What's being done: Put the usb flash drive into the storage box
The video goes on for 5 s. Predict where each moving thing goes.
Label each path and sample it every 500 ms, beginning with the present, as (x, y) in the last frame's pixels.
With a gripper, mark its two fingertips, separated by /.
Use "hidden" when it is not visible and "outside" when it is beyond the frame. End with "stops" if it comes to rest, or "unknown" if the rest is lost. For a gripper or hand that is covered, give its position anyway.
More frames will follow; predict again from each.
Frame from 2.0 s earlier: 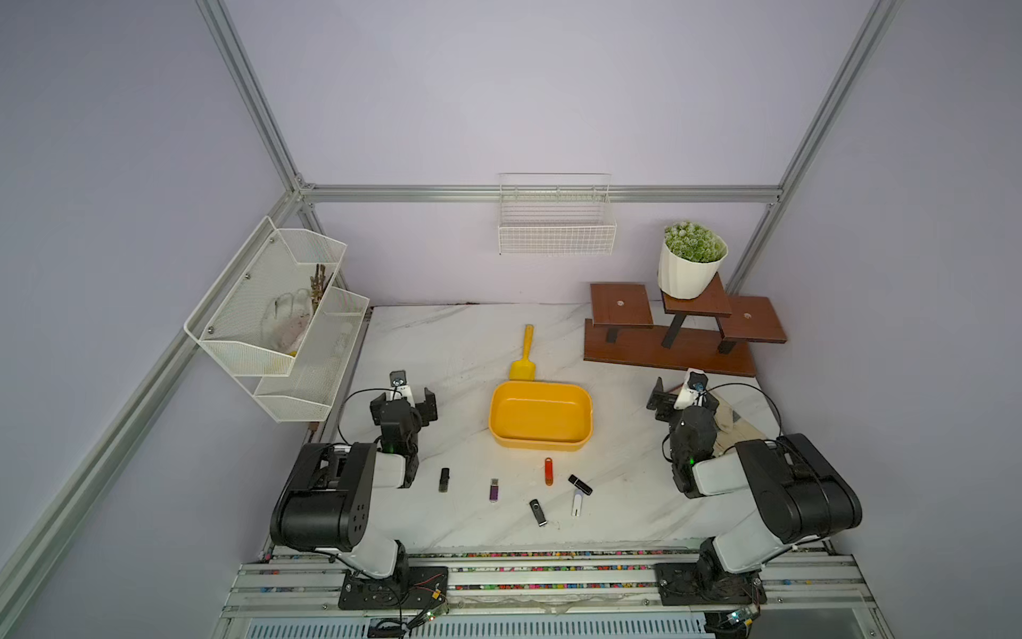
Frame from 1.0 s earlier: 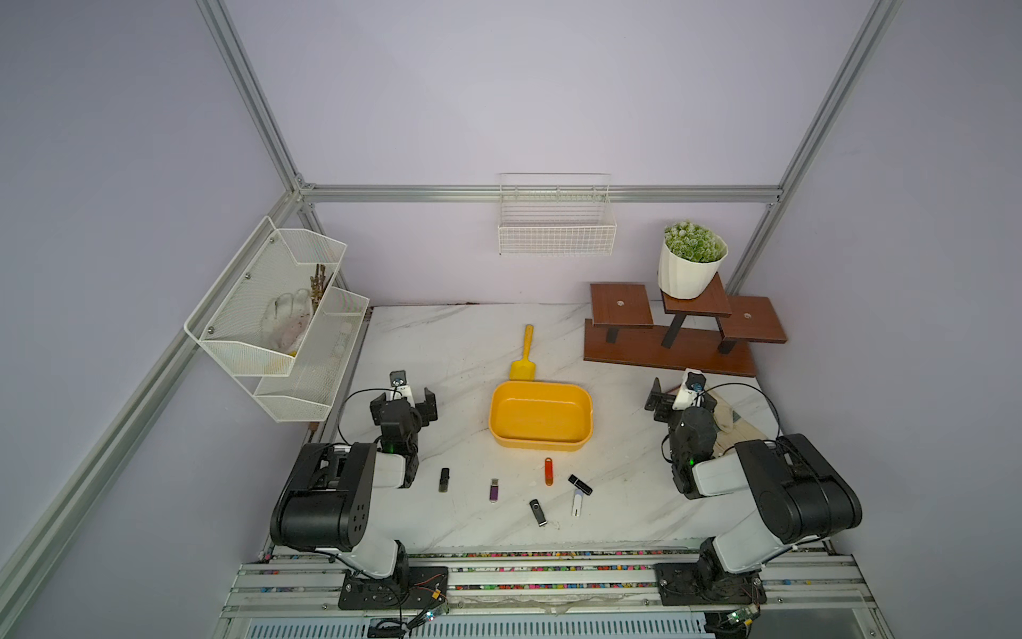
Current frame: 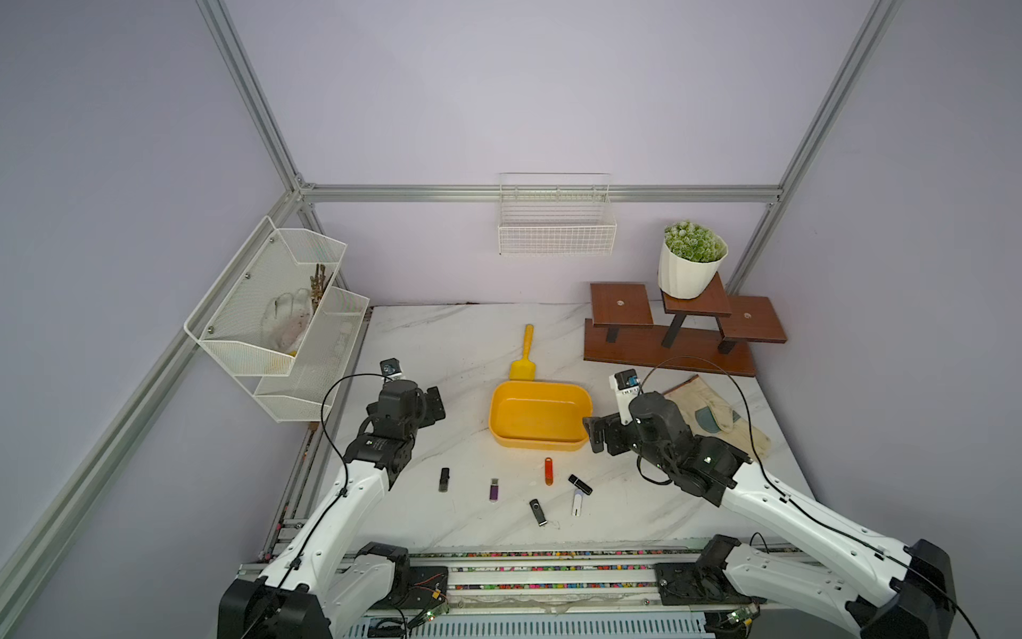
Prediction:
robot's left gripper: (391, 403)/(432, 392) (398, 413)/(438, 403) (399, 415)/(439, 405) (399, 415)/(439, 405) (399, 415)/(440, 405) (400, 415)/(441, 406) (401, 416)/(442, 407) (419, 441)/(457, 433) (431, 471)/(462, 465) (433, 481)/(455, 475) (437, 479)/(452, 476)
robot's right gripper: (584, 420)/(622, 409) (565, 485)/(595, 467) (563, 492)/(587, 476) (567, 489)/(586, 477) (571, 485)/(585, 477) (573, 486)/(584, 480) (575, 487)/(583, 482) (576, 486)/(582, 482) stops

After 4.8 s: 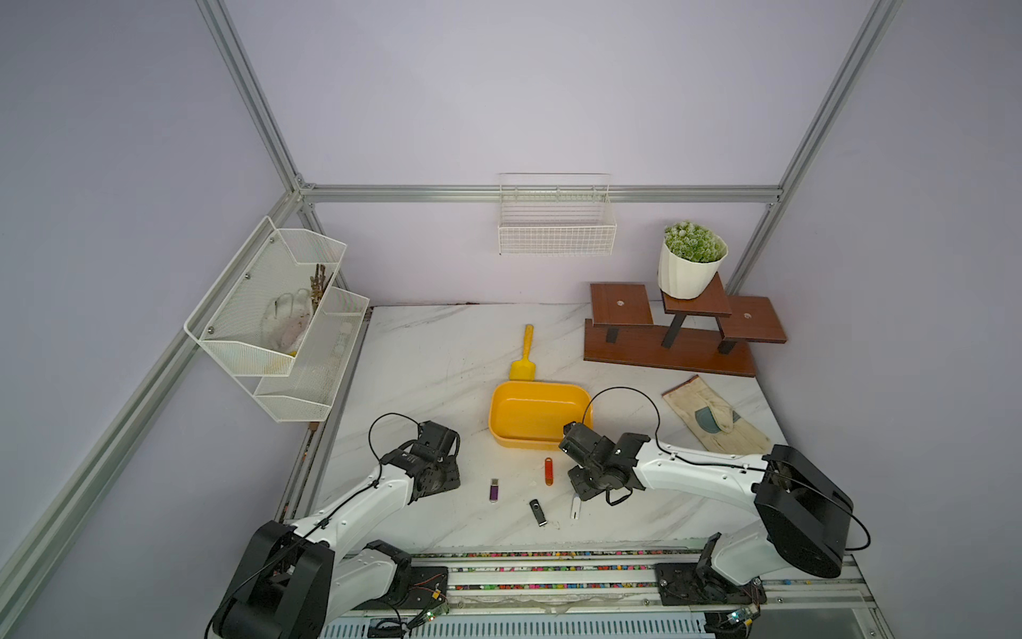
black usb flash drive: hidden hidden (447, 481) (450, 482) (463, 488) (482, 500) stops
robot's left gripper: (434, 481)/(452, 476) (441, 478)/(453, 476) (444, 479)/(453, 477) (446, 478)/(452, 477) (450, 475)/(450, 475) (436, 477)/(462, 473) (434, 478)/(463, 474) (445, 482)/(475, 478) (464, 496)/(491, 494) (465, 499)/(490, 498) (467, 501)/(481, 501)
robot's right gripper: (581, 482)/(587, 478) (583, 478)/(590, 474) (587, 473)/(593, 470) (581, 450)/(587, 447) (575, 427)/(582, 424) (567, 419)/(574, 417) (561, 424)/(567, 422) (554, 418)/(572, 413) (557, 400)/(574, 396) stops

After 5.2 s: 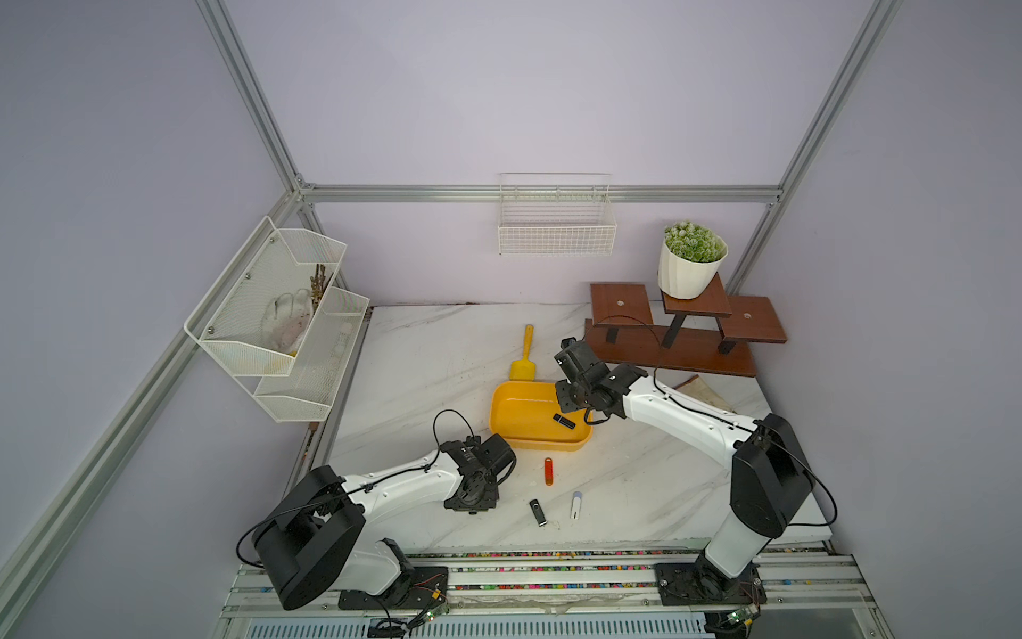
black usb flash drive: (474, 503) hidden hidden (509, 414) (533, 406) (544, 418) stops
robot's left gripper: (469, 502)/(480, 501) (471, 501)/(478, 501) (484, 457)/(491, 457) (501, 412)/(507, 413) (534, 400)/(540, 401) (543, 416)/(549, 417) (538, 415)/(556, 419) (516, 371)/(541, 374) (469, 390)/(497, 392) (456, 421)/(485, 421) (458, 428)/(488, 428)
robot's right gripper: (562, 394)/(577, 390) (573, 403)/(587, 400) (584, 458)/(598, 454) (593, 455)/(607, 455) (600, 446)/(614, 447) (604, 445)/(618, 445) (600, 449)/(615, 449) (588, 482)/(609, 481) (575, 505)/(596, 502) (568, 506)/(587, 504) (568, 501)/(583, 499)

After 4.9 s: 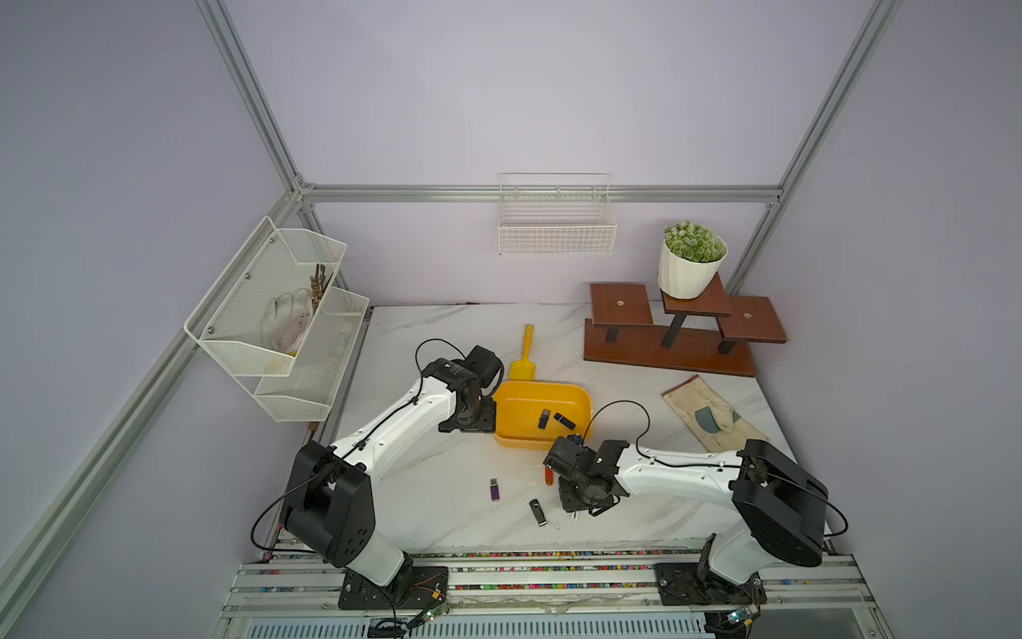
white usb flash drive: (577, 506) (578, 508) (579, 508) hidden hidden hidden hidden (573, 422) stops
robot's left gripper: (457, 426)/(487, 426) (464, 441)/(494, 442) (466, 458)/(496, 458) (475, 481)/(503, 480) (483, 495)/(502, 493) (489, 493)/(500, 491) (492, 491)/(496, 491) (493, 469)/(497, 469) (485, 466)/(490, 466) (483, 466)/(487, 465) (486, 455)/(491, 454)
robot's right gripper: (567, 501)/(583, 499) (572, 504)/(585, 502) (576, 506)/(583, 505) (586, 483)/(593, 482) (607, 463)/(614, 462) (607, 462)/(614, 462) (603, 451)/(610, 450) (575, 418)/(581, 416) (559, 402)/(564, 399) (564, 404)/(570, 401) (565, 409)/(571, 406)

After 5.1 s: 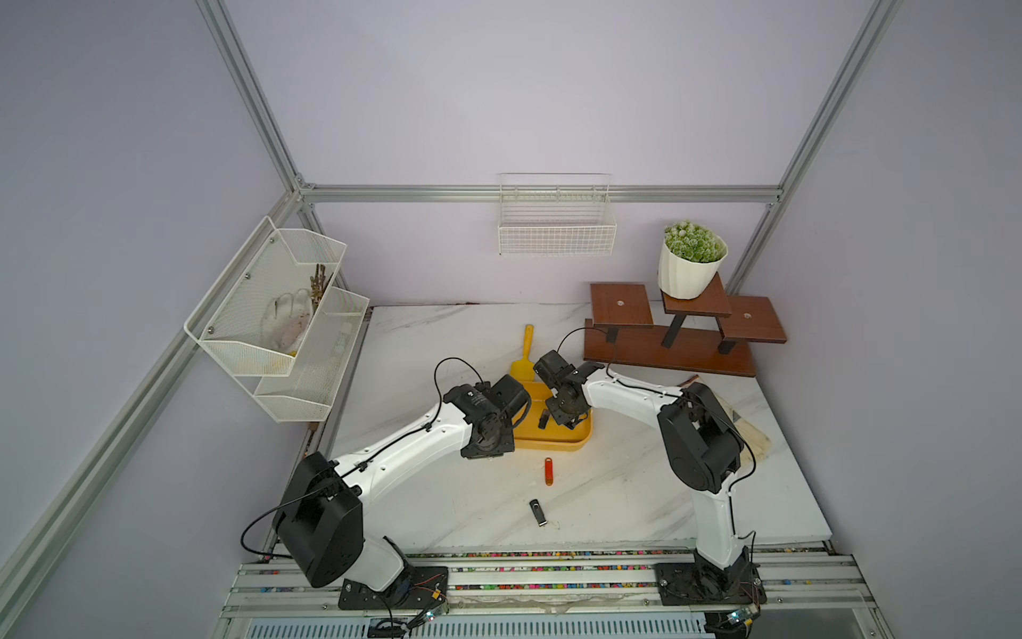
robot's left gripper: (489, 448)/(494, 448) (492, 434)/(497, 434) (501, 414)/(506, 414) (523, 408)/(527, 409) (532, 413)/(536, 414) (527, 412)/(543, 413) (518, 367)/(540, 369) (473, 428)/(499, 429) (472, 443)/(498, 443) stops
robot's right gripper: (565, 410)/(570, 407) (562, 413)/(574, 407) (562, 389)/(574, 384) (609, 365)/(625, 363) (614, 369)/(630, 367) (617, 379)/(634, 377) (592, 426)/(609, 422) (554, 473)/(572, 468) (543, 484)/(562, 479) (538, 477)/(556, 473) (540, 474)/(550, 472)

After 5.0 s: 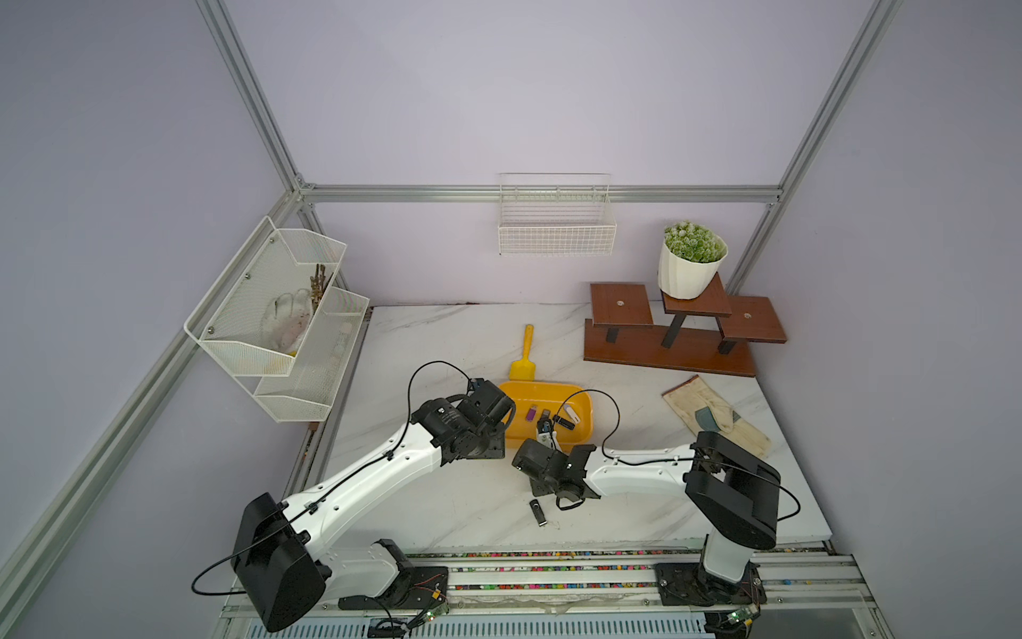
robot's left gripper: (472, 443)/(498, 443) (472, 443)/(498, 443) (477, 470)/(504, 469) (480, 478)/(507, 476) (476, 490)/(504, 488) (485, 506)/(513, 504) (521, 508)/(548, 503) (527, 516)/(552, 510) (530, 518)/(552, 513) (529, 519)/(543, 517) (533, 516)/(540, 516)
robot's right gripper: (540, 474)/(550, 472) (541, 481)/(549, 479) (549, 490)/(556, 488) (554, 495)/(566, 491) (558, 495)/(564, 493) (596, 456)/(603, 455) (622, 437)/(629, 437) stops

